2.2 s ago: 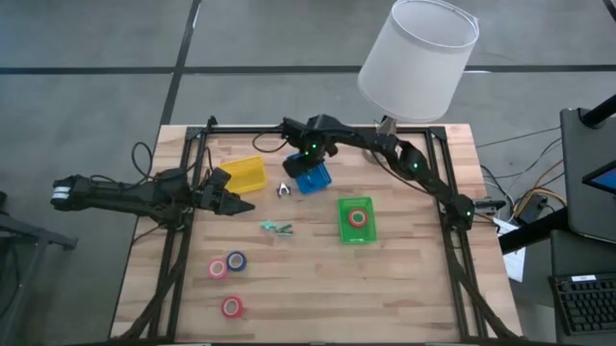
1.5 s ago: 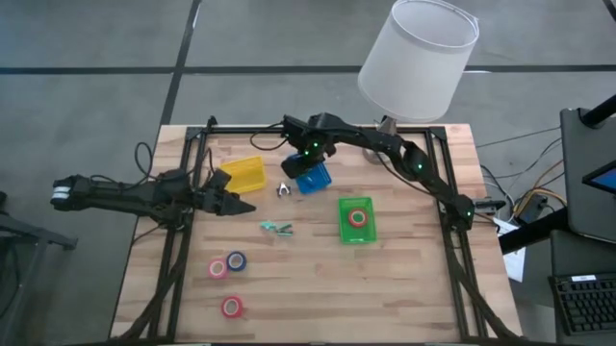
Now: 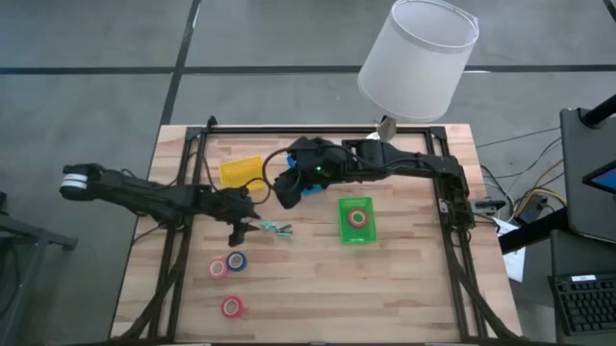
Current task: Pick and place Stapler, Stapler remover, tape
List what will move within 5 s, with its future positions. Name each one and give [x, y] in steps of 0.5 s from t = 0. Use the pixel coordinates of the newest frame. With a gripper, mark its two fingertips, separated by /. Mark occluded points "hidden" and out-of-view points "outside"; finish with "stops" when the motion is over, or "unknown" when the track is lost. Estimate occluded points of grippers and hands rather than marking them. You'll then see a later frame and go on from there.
mint green mini stapler: [269, 226] [269, 226] [269, 225] [262, 213] [250, 184] [241, 167] [244, 171] hidden hidden [250, 175] [250, 175]
robot's left gripper: [261, 219]/[260, 229] [265, 219]/[264, 229] [268, 223]/[268, 226] [262, 213]/[263, 216] [248, 181]/[250, 183] [237, 164]/[240, 164] [242, 176]/[245, 176] [247, 175]/[253, 177] [254, 165]/[262, 168] [275, 198]/[278, 207] [281, 212]/[285, 221]

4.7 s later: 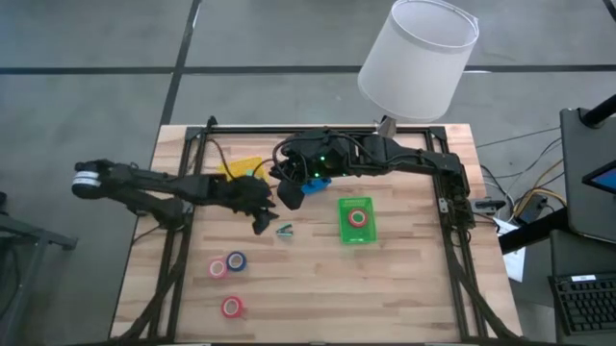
dark teal mini stapler: [284, 231] [284, 231] [285, 231] [287, 230] [270, 205] [243, 173] [238, 174] [238, 175] [238, 177] [238, 177] hidden
robot's left gripper: [276, 205]/[279, 215] [283, 217]/[287, 225] [289, 225]/[290, 229] [291, 227]/[291, 228] [270, 198]/[270, 198] [242, 169]/[242, 169] [236, 168]/[236, 169] [235, 169]/[236, 170] [233, 168]/[237, 170] [263, 161]/[266, 162] [275, 181]/[278, 183]

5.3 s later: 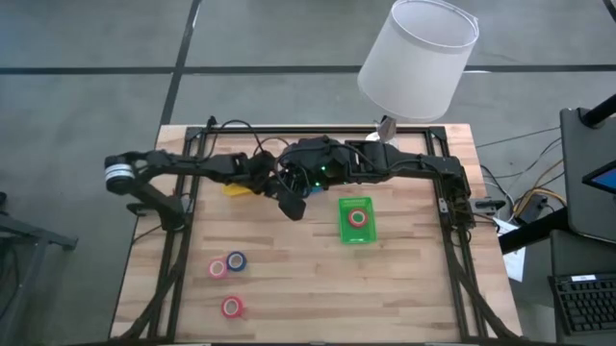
robot's left gripper: [275, 189]/[278, 190] [278, 188]/[282, 189] [280, 187]/[283, 188] [281, 190]/[282, 191] [280, 192]/[280, 192] [248, 175]/[249, 175] [237, 178]/[238, 178] [234, 176]/[240, 179] [252, 202]/[254, 208] [233, 244]/[232, 254] [237, 249]/[236, 259]

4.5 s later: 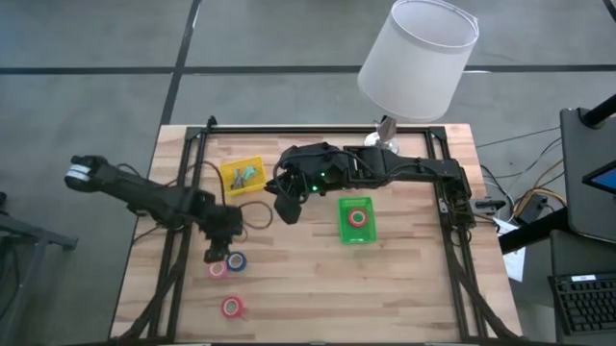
blue tape roll: [236, 261] [236, 261] [240, 257] [249, 245] [258, 234] [263, 224] [262, 218] stops
robot's left gripper: [233, 244]/[232, 254] [237, 249]/[236, 259] [244, 251]/[243, 258] [257, 245]/[257, 248] [268, 237]/[268, 240] [264, 209]/[265, 212] [260, 203]/[262, 206] stops
robot's right gripper: [266, 188]/[267, 185] [264, 189]/[266, 186] [264, 190]/[266, 188] [264, 192]/[266, 189] [281, 236]/[281, 233] [295, 244]/[298, 241] [265, 234]/[276, 230] [263, 215]/[274, 212] stops

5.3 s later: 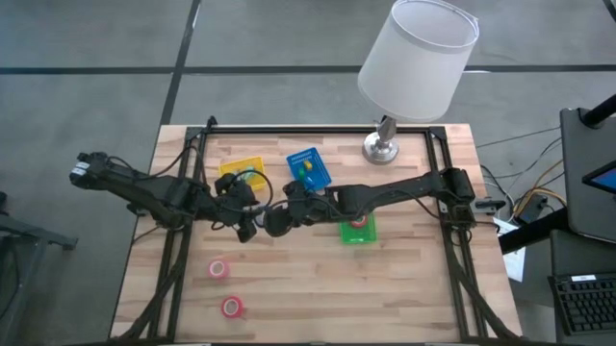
blue tape roll: [263, 217] hidden hidden [350, 209] [355, 210] stops
robot's left gripper: [260, 203]/[263, 210] [261, 198]/[267, 212] [265, 197]/[270, 211] [268, 195]/[273, 209] [271, 195]/[275, 209] [271, 195]/[275, 209] [270, 195]/[275, 209] [270, 196]/[274, 210] [269, 196]/[274, 210] [269, 196]/[274, 210] [262, 211]/[265, 225]
robot's right gripper: [267, 218]/[272, 216] [297, 226]/[302, 224] [334, 219]/[339, 216] [354, 210]/[358, 209] [356, 211]/[360, 212] [356, 210]/[360, 212] [356, 210]/[360, 212] [354, 210]/[359, 212] [357, 211]/[362, 213] [360, 218]/[367, 220] [347, 205]/[351, 207]

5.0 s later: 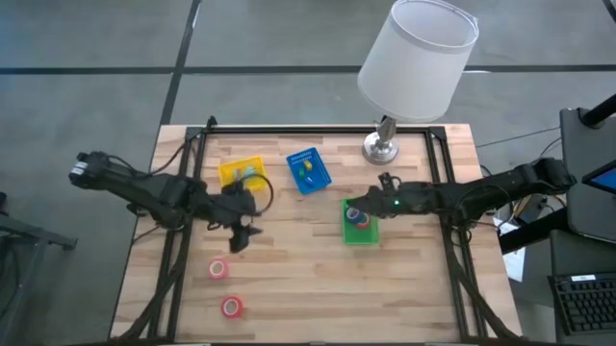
pinkish red tape roll: [232, 307] [232, 307] [232, 307] [233, 307] [247, 286] [265, 255] [266, 244] [267, 233] hidden hidden hidden
robot's left gripper: [261, 215]/[264, 229] [241, 257]/[239, 270] [239, 287]/[233, 301] [239, 293]/[234, 306] [246, 287]/[246, 289] [267, 240]/[268, 242] [269, 224]/[270, 227] [266, 225]/[266, 227] [266, 225]/[267, 228] [267, 220]/[268, 227] [266, 216]/[267, 224]
robot's right gripper: [346, 203]/[349, 206] [331, 202]/[333, 201] [320, 200]/[324, 199] [319, 200]/[322, 198] [319, 201]/[323, 199] [321, 233]/[324, 232] [282, 245]/[288, 246] [262, 242]/[270, 242] [266, 237]/[270, 238] [283, 239]/[287, 238] [348, 231]/[354, 228]

